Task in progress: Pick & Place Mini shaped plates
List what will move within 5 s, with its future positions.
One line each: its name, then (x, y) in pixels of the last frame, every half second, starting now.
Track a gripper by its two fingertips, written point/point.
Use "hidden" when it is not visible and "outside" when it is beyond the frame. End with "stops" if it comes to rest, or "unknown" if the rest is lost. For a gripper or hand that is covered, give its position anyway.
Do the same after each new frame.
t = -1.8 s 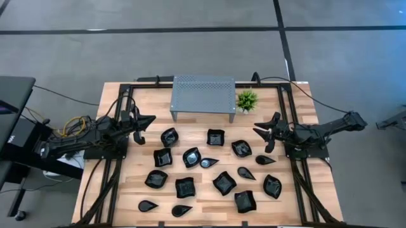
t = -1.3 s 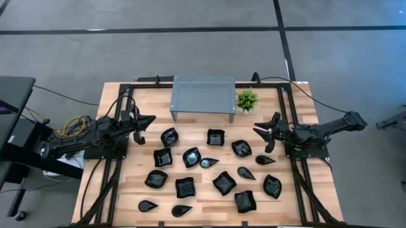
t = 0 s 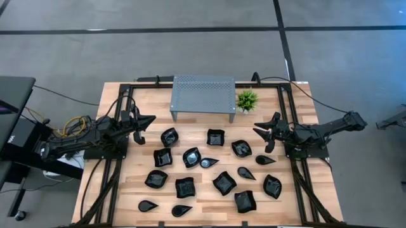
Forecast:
robot's left gripper: (156, 117)/(156, 117) (156, 117)/(156, 117) (156, 117)/(156, 117) (156, 117)/(156, 117) (156, 117)/(156, 117) (156, 118)/(156, 119) (161, 119)/(161, 123) (170, 128)/(171, 133) (158, 130)/(161, 133) (161, 132)/(163, 134) (163, 134)/(166, 136)
robot's right gripper: (253, 129)/(254, 125) (253, 129)/(254, 125) (253, 129)/(254, 125) (253, 129)/(254, 124) (253, 129)/(254, 125) (253, 127)/(254, 123) (258, 116)/(260, 112) (251, 122)/(251, 118) (228, 125)/(229, 120) (219, 118)/(221, 114) (219, 113)/(221, 109)

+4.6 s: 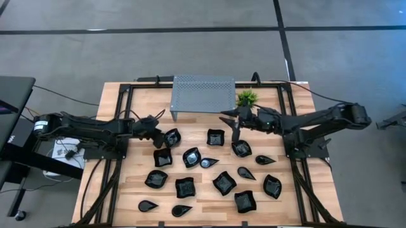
black leaf-shaped mini plate: (171, 137) (171, 138) (181, 134) (187, 112) (182, 97) stops
robot's left gripper: (162, 132)/(164, 134) (166, 135)/(167, 136) (178, 131)/(178, 131) (179, 97)/(179, 97) (175, 91)/(176, 92) (179, 89)/(180, 92) (174, 149)/(173, 152) (149, 177)/(149, 179) (150, 172)/(151, 175) (150, 172)/(151, 175) (148, 166)/(148, 169)
robot's right gripper: (219, 117)/(220, 112) (219, 113)/(221, 109) (219, 113)/(221, 109) (219, 113)/(221, 109) (219, 113)/(221, 108) (219, 111)/(221, 107) (219, 111)/(221, 107) (219, 111)/(221, 107) stops

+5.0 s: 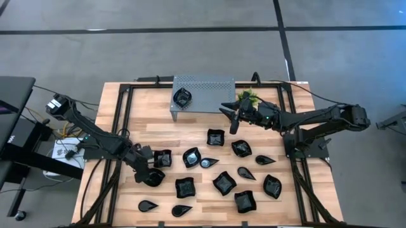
black leaf-shaped mini plate: (154, 177) (154, 177) (154, 177) (162, 174) (180, 152) (179, 103) (182, 93) stops
robot's left gripper: (148, 166)/(148, 169) (149, 166)/(150, 169) (150, 169)/(150, 170) (157, 174)/(157, 174) (178, 141)/(178, 141) (171, 93)/(172, 93) (174, 92)/(175, 92) (176, 90)/(176, 90) (175, 90)/(178, 91) (183, 101)/(184, 103) (169, 80)/(171, 82)
robot's right gripper: (219, 108)/(221, 104) (219, 108)/(221, 104) (219, 108)/(221, 104) (219, 108)/(221, 104) (219, 107)/(221, 103) (219, 108)/(221, 104) (219, 109)/(221, 104) (219, 109)/(221, 104) (219, 109)/(221, 104) (219, 109)/(221, 104) (201, 115)/(202, 111)

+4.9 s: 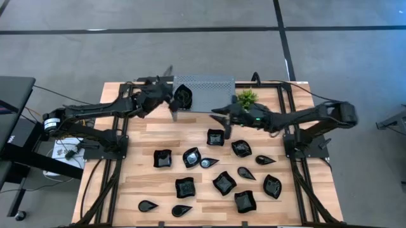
black leaf-shaped mini plate: (183, 95) (183, 95) (183, 95) (185, 94) (191, 96) stops
black leaf-shaped mini plate: (192, 157) (192, 157) (192, 157) (192, 157) (192, 157) (192, 157) (192, 157) (192, 157) (191, 153) (191, 146) (191, 139)
robot's left gripper: (172, 84)/(175, 86) (174, 81)/(174, 82) (175, 83)/(175, 83) (177, 86)/(177, 86) (180, 90)/(180, 90) (176, 98)/(176, 99) (172, 104)/(173, 106) (168, 101)/(169, 103) stops
robot's right gripper: (209, 114)/(210, 110) (185, 113)/(186, 112) (187, 115)/(187, 115) (188, 107)/(188, 107) (188, 108)/(188, 108) (188, 115)/(188, 115) (192, 151)/(192, 145) (193, 173)/(191, 165) (192, 168)/(190, 163) (194, 161)/(194, 161) (197, 143)/(197, 143)

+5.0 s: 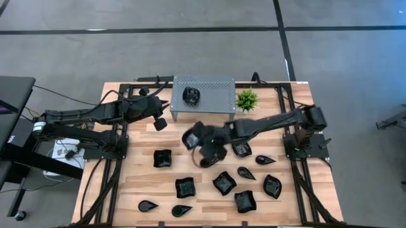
black leaf-shaped mini plate: (191, 139) (191, 122) (191, 105) (191, 94) stops
robot's right gripper: (197, 143)/(197, 143) (197, 102)/(197, 102) (197, 101)/(197, 100) (198, 99)/(196, 98) (201, 96)/(200, 95) (199, 92)/(198, 90) (196, 96)/(195, 94) (210, 132)/(209, 129) (232, 158)/(232, 155) (241, 161)/(242, 158) (242, 156)/(242, 152)

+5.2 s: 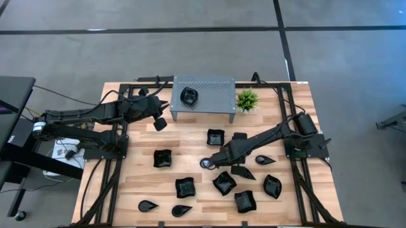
black leaf-shaped mini plate: hidden hidden hidden (223, 130) (210, 116) (197, 103) (189, 95) stops
robot's right gripper: (239, 155)/(239, 152) (238, 149)/(239, 146) (236, 145)/(236, 144) (218, 127)/(218, 127) (195, 95)/(195, 95) (190, 94)/(190, 94) (192, 93)/(193, 92) (190, 95)/(191, 92) (211, 95)/(211, 92) (214, 93)/(214, 90) (216, 88)/(215, 86)

